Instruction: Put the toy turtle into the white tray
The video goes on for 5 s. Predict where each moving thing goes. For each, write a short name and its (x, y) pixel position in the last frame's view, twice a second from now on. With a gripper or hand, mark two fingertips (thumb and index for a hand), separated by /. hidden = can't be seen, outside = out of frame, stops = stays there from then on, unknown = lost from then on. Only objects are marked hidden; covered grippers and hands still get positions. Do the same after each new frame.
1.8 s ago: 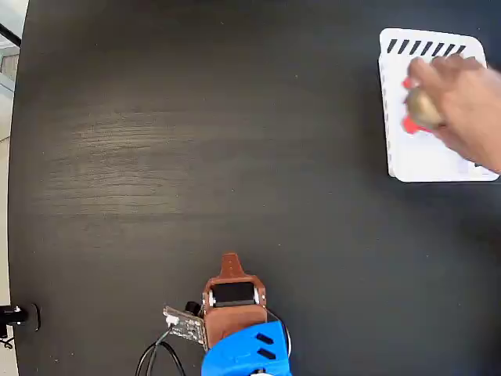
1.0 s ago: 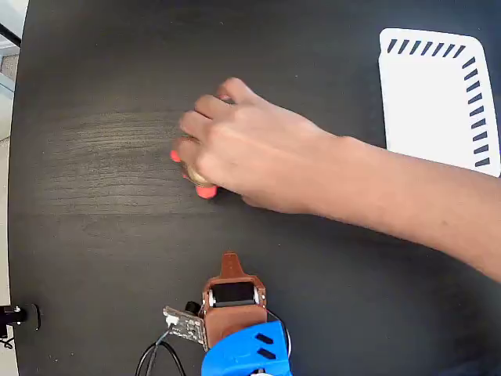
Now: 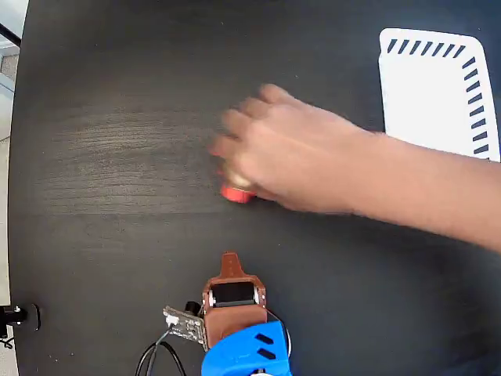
red toy turtle with gold shell: (252, 161) (307, 188) (306, 182) (305, 181) (292, 177) stops
human hand: (260, 190)/(214, 150) (315, 213)/(268, 183) (315, 214)/(262, 174) (318, 207)/(268, 167) (308, 200)/(256, 159) outside outside outside outside outside outside

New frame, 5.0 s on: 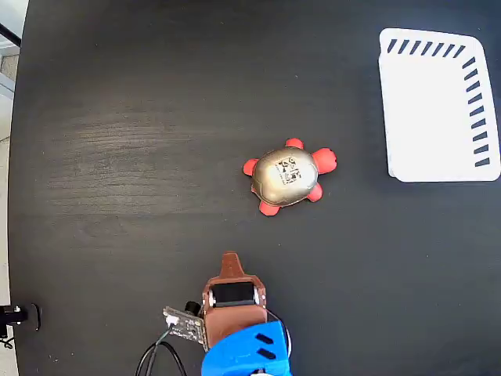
red toy turtle with gold shell: (289, 175) (289, 175) (289, 175) (289, 175) (289, 175) (289, 175) (289, 171) (288, 167) (294, 173) (336, 147) (408, 118)
brown robot gripper: (229, 253)/(230, 259) (244, 238)/(245, 246) (260, 222)/(260, 232) (272, 203)/(274, 220) (276, 170)/(284, 211) (278, 147)/(291, 203) (279, 146)/(291, 197) (279, 145)/(292, 192) (285, 152)/(298, 196) (333, 126)/(334, 172) (413, 99)/(398, 141)

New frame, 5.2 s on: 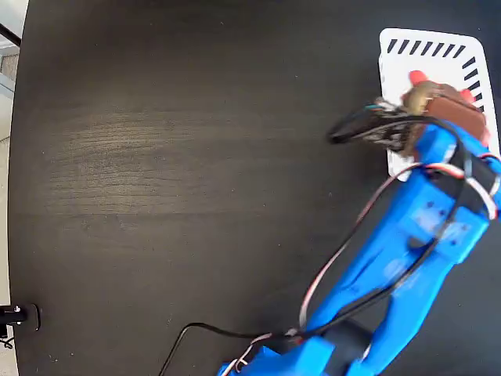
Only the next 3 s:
brown robot gripper: (447, 93)/(426, 132) (454, 87)/(426, 130) (461, 80)/(426, 128) (445, 75)/(411, 122) (339, 75)/(330, 97) (244, 126)/(244, 138) (222, 202)/(223, 211)

